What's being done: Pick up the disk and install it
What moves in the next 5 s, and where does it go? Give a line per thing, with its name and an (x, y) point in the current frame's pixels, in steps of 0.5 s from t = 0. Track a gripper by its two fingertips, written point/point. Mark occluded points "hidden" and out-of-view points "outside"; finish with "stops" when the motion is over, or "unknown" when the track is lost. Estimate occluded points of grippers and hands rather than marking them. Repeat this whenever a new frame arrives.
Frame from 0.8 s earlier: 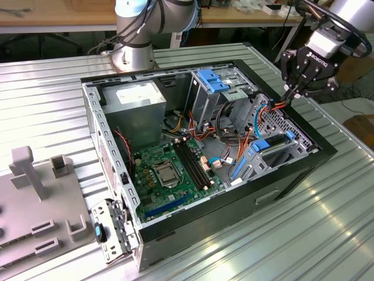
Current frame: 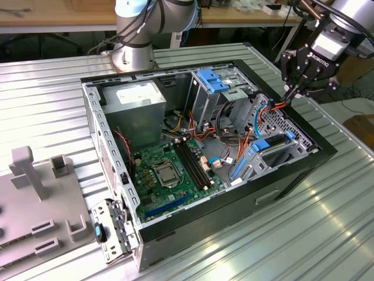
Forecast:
gripper: (285, 100)/(288, 102) (286, 100)/(289, 101) (287, 99)/(290, 101) (284, 97)/(295, 103) stops

